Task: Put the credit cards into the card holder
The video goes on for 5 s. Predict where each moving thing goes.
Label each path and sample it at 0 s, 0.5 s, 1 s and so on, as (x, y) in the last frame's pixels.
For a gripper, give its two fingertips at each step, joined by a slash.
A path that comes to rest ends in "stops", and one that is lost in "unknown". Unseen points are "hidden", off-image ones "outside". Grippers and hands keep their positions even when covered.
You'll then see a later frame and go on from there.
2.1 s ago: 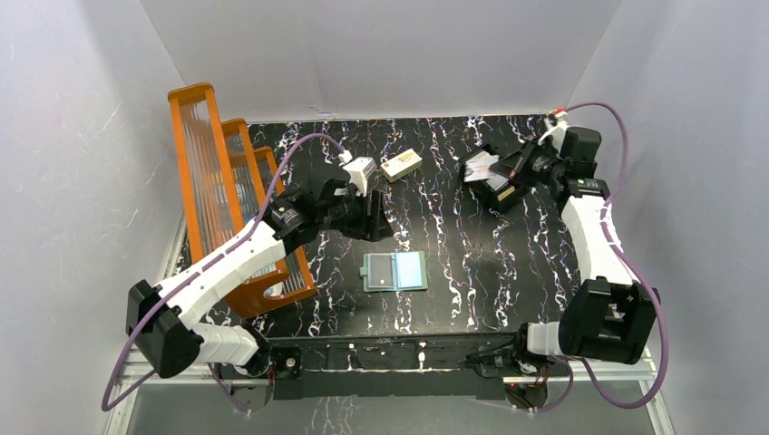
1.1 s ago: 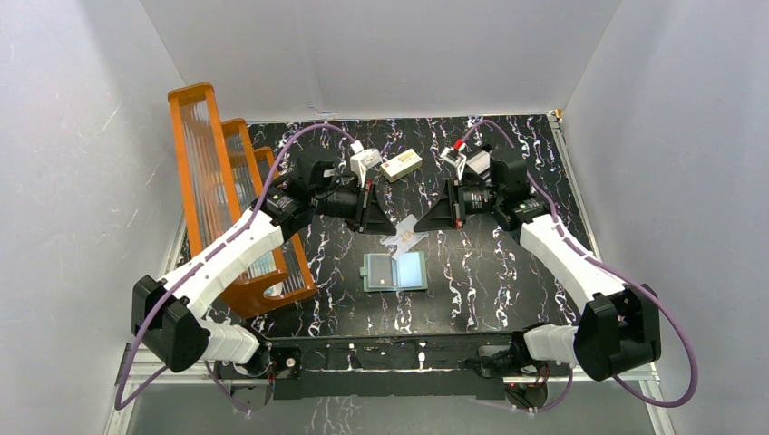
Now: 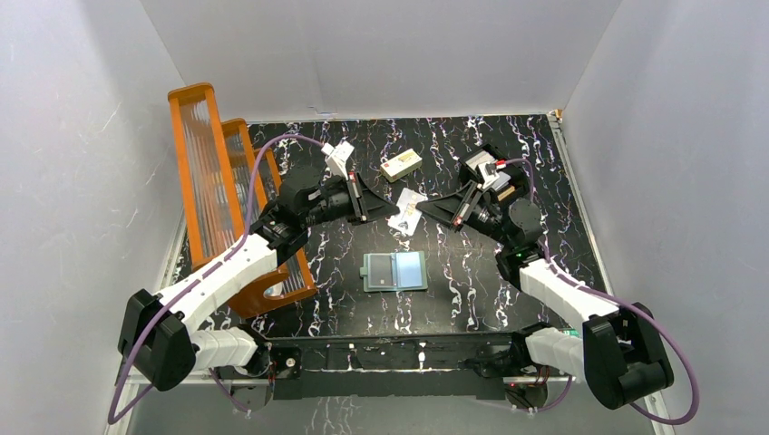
white credit card: (407, 211) (409, 229) (410, 251) (406, 262) (402, 265) (398, 268) (398, 269) (397, 269) (395, 270) (391, 270) (388, 270)
robot's left gripper: (398, 208)/(399, 208) (375, 226)/(383, 225) (373, 257)/(376, 257) (371, 268)/(372, 268) (367, 272)/(369, 272) stops
robot's right gripper: (416, 204)/(416, 204) (417, 217)/(417, 217) (416, 243)/(416, 243) (410, 251)/(410, 251) (407, 255)/(407, 255) (402, 257)/(402, 257) (402, 259)/(402, 259) (402, 261)/(402, 261) (401, 262)/(401, 262) (396, 262)/(396, 262) (392, 261)/(395, 262)

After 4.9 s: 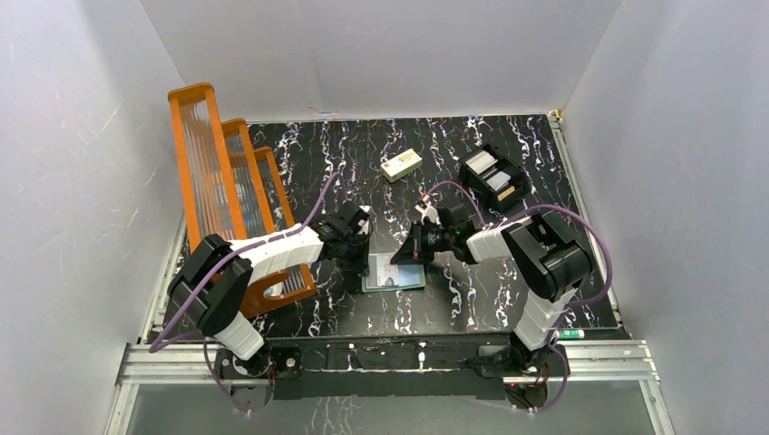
white credit card: (388, 270) (389, 269) (388, 269) (382, 270) (378, 271) (380, 272) (382, 272) (383, 272) (397, 270) (406, 269) (406, 271)
green card holder: (393, 272) (395, 270) (394, 270) (394, 270) (393, 272) (394, 273) (394, 273) (394, 273) (405, 270) (417, 268) (418, 269)
robot's left gripper: (366, 272)/(369, 272) (361, 269)/(369, 269) (357, 272)/(361, 273) (358, 273)/(362, 273) (361, 272)/(364, 272) (365, 261)/(372, 261) (367, 266)/(375, 266) (369, 268)/(378, 269) (382, 261)/(392, 265) (380, 262)/(387, 274) (383, 268)/(387, 283)
robot's right gripper: (391, 261)/(391, 261) (396, 255)/(402, 256) (391, 264)/(399, 265) (381, 263)/(389, 265) (384, 266)/(387, 268) (396, 250)/(410, 254) (414, 258)/(430, 264) (410, 260)/(420, 265) (436, 257)/(436, 257) stops

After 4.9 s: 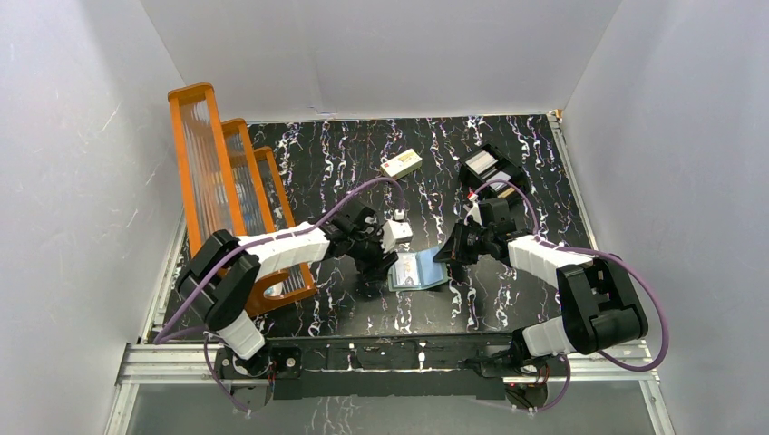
robot's left gripper: (382, 265)/(387, 279) (386, 265)/(390, 280) (388, 269)/(388, 270) (392, 264)/(393, 266) (399, 264)/(400, 266) (403, 263)/(404, 265) (401, 266)/(402, 268) (394, 271)/(397, 276) (389, 274)/(394, 278) (391, 262)/(396, 265) (394, 261)/(398, 263)
robot's right gripper: (435, 259)/(435, 259) (433, 258)/(433, 258) (432, 256)/(433, 257) (426, 249)/(431, 253) (422, 253)/(425, 256) (416, 254)/(419, 258) (411, 263)/(411, 263) (408, 266)/(408, 266) (410, 258)/(412, 259) (402, 273)/(403, 273) (402, 272)/(403, 273)

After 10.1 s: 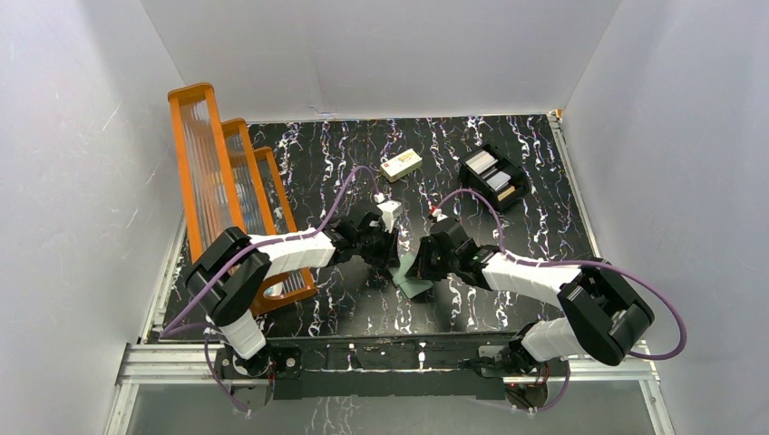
robot's left gripper: (395, 263)/(400, 265) (398, 262)/(402, 264) (398, 262)/(402, 264) (398, 262)/(402, 264) (398, 262)/(402, 264) (398, 262)/(402, 264) (397, 262)/(402, 264) (397, 263)/(402, 265) (399, 265)/(403, 267) (388, 220)/(404, 226) (337, 186)/(373, 198)
robot's right gripper: (408, 275)/(408, 275) (411, 273)/(411, 273) (412, 269)/(412, 269) (413, 268)/(413, 268) (414, 268)/(414, 268) (415, 270)/(415, 270) (416, 270)/(416, 270) (416, 271)/(416, 271) (416, 270)/(418, 271) (413, 244)/(434, 246) (444, 202)/(475, 203)

